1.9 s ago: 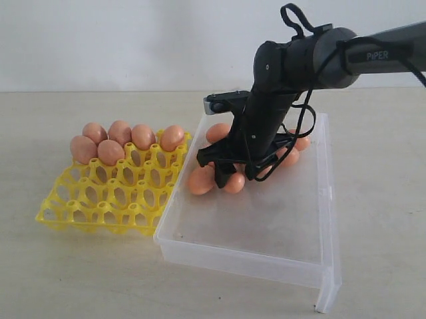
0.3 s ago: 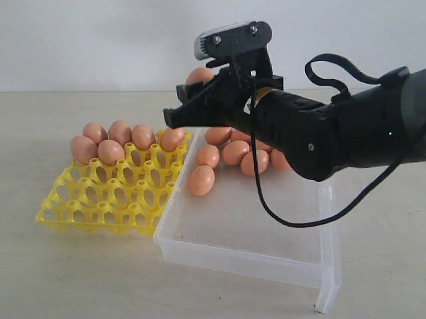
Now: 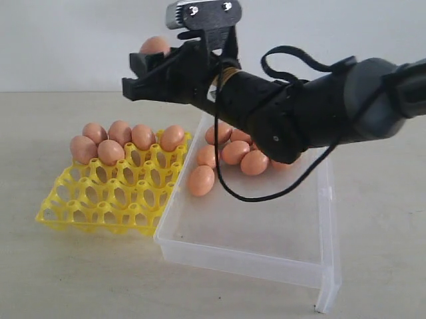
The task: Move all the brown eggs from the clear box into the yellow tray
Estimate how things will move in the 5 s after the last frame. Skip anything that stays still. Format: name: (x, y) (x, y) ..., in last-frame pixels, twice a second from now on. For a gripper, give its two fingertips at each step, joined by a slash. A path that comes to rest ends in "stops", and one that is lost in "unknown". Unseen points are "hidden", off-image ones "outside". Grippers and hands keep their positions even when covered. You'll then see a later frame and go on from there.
brown egg: (155, 49) (106, 128) (125, 132) (132, 140) (134, 144) (134, 144) (135, 144) (136, 145) hidden (137, 152) (137, 152)
robot's right gripper: (130, 64)/(163, 57) (91, 142)/(115, 127) (115, 140)/(135, 132) (124, 147)/(143, 134) (124, 152)/(143, 138) (124, 153)/(142, 137) (124, 153)/(142, 138) (120, 156)/(145, 136) (118, 154)/(144, 136) (115, 140)/(140, 122) (103, 85)/(103, 85)

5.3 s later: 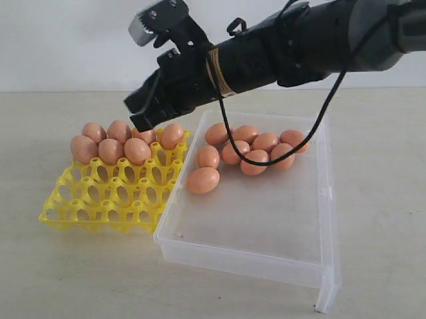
brown egg: (294, 142) (294, 142) (294, 142) (295, 142) (296, 142) hidden hidden hidden (294, 146) (291, 151) (287, 159)
robot's right gripper: (130, 101)/(130, 101) (285, 133)/(285, 133) (253, 134)/(285, 128) (265, 141)/(300, 143) (281, 146)/(314, 152) (274, 149)/(306, 156) (268, 142)/(299, 152) (267, 148)/(294, 158) (259, 130)/(289, 129) (199, 106)/(233, 94) (153, 141)/(182, 121)

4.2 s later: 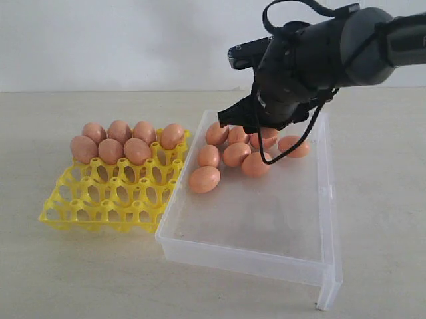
brown egg: hidden hidden hidden hidden hidden (145, 134) (169, 118) (107, 37) (134, 70) hidden (161, 134)
brown egg: (294, 146) (289, 154) (285, 162) (282, 168) (282, 168) hidden (282, 168) stops
robot's right gripper: (254, 122)/(285, 115) (175, 125)/(207, 112) (111, 120)/(139, 100) (108, 125)/(136, 103) (110, 129)/(139, 113) (133, 168)/(152, 133) (170, 134)/(195, 115) (83, 37)/(116, 29) (115, 48)/(136, 57) (145, 140)/(170, 129) (145, 147)/(168, 131)

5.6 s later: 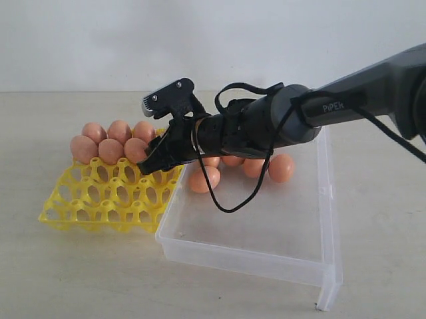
robot's right gripper: (151, 151)/(175, 136) (151, 153)/(172, 135) (151, 155)/(173, 137) (152, 155)/(177, 134) (151, 156)/(181, 132) (203, 98)/(205, 97) (318, 117)/(319, 116) (279, 122)/(314, 124) (253, 140)/(286, 149) (268, 152)/(302, 162) (267, 169)/(299, 179)

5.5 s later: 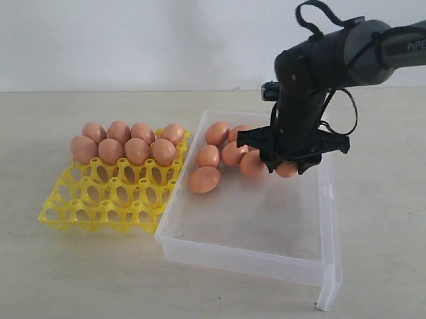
brown egg: (286, 165) (216, 152) (146, 139) (76, 126) (64, 136) (69, 141) (69, 150) (69, 154) (71, 154) hidden (79, 167)
robot's right gripper: (272, 166)/(301, 168) (189, 147)/(221, 142) (84, 134)/(113, 118) (60, 140)/(86, 124) (44, 138)/(70, 130) (58, 150)/(84, 142) (49, 163)/(73, 150) (61, 164)/(85, 149) (60, 164)/(84, 150) (57, 167)/(87, 148) (46, 103)/(61, 96)

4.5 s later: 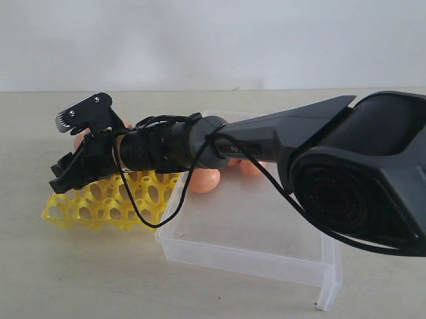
brown egg: (253, 163) (253, 163) (253, 163) (253, 163) (253, 163) (253, 163) (253, 164) (253, 164) (260, 169) (261, 171) (260, 173)
clear plastic box: (256, 198) (256, 198) (256, 198) (256, 198) (256, 198) (256, 198) (256, 198) (256, 198) (260, 199) (264, 200) (265, 201)
robot's right gripper: (57, 167)/(87, 148) (46, 103)/(61, 96) (146, 70)/(147, 69) (235, 70)/(236, 70) (272, 175)/(272, 174) (260, 162)/(275, 164) (236, 144)/(263, 157) (226, 153)/(259, 176) (257, 153)/(282, 170) (253, 162)/(287, 178) (248, 162)/(280, 180)

